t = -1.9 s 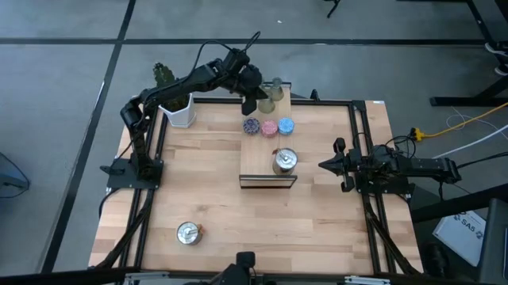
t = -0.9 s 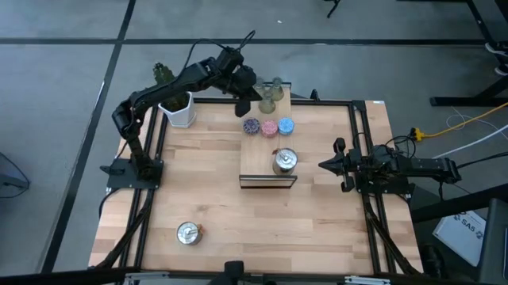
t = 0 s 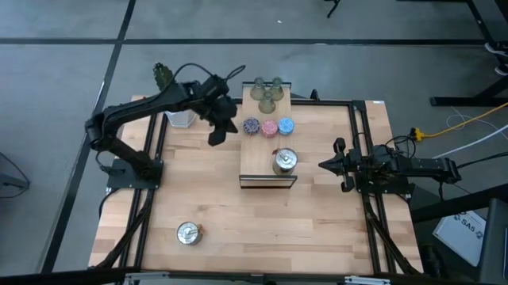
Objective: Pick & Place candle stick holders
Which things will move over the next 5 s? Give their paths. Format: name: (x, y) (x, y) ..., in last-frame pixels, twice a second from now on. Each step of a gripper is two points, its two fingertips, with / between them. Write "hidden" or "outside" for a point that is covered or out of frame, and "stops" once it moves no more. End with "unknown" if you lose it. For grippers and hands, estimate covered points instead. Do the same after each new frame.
robot's left gripper: (238, 131)/(238, 131) (223, 151)/(223, 151) (215, 175)/(215, 175) (209, 192)/(207, 195) (206, 197)/(199, 208) (201, 198)/(190, 214) (192, 206)/(175, 223) (186, 211)/(168, 232) (186, 216)/(171, 238) (191, 223)/(178, 245) (192, 224)/(178, 246)

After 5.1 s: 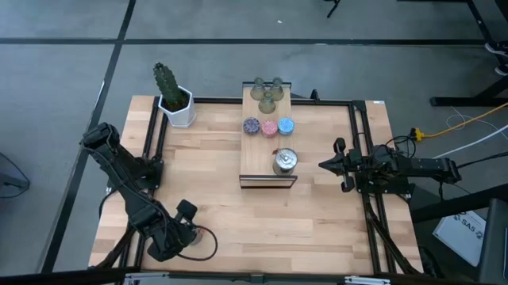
silver metal candle holder: (189, 234) (189, 234) (189, 234) (189, 234) (189, 234) (189, 234) (189, 234) (189, 234) (189, 234) (191, 232) (202, 222)
robot's left gripper: (192, 225)/(178, 246) (196, 224)/(182, 245) (197, 225)/(184, 247) (194, 222)/(182, 244) (195, 224)/(182, 245) (195, 223)/(183, 244) (197, 224)/(184, 245) (196, 225)/(184, 245) (196, 225)/(184, 244) (199, 222)/(188, 242) (206, 209)/(198, 230)

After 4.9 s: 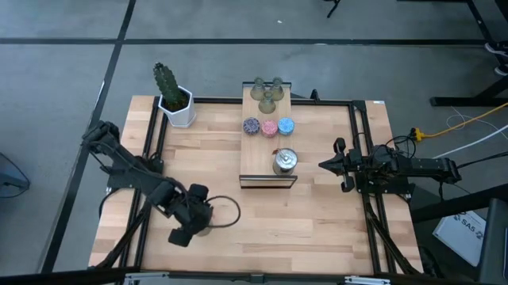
silver metal candle holder: (200, 225) (210, 209) (221, 182) (224, 166) (227, 150) (242, 148) (250, 152) (256, 155) (256, 158) stops
robot's left gripper: (205, 212)/(196, 233) (211, 194)/(208, 216) (219, 167)/(218, 189) (223, 145)/(224, 164) (225, 137)/(226, 156) (239, 134)/(241, 153) (248, 138)/(249, 157) (254, 141)/(256, 161) (255, 144)/(257, 164) (256, 145)/(257, 165) (258, 149)/(258, 170)

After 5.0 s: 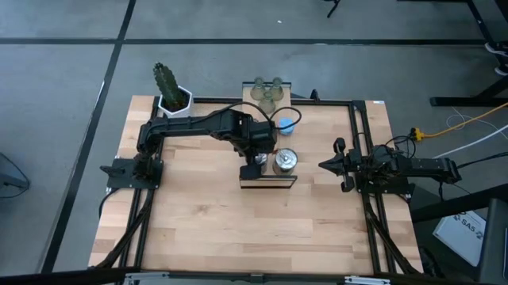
robot's left gripper: (258, 149)/(258, 170) (258, 148)/(258, 169) (258, 145)/(259, 168) (246, 139)/(247, 160) (223, 141)/(223, 152) (204, 154)/(204, 158) (200, 165)/(200, 165) (212, 165)/(212, 165) (223, 159)/(223, 159) (216, 161)/(216, 161) (209, 161)/(209, 161)

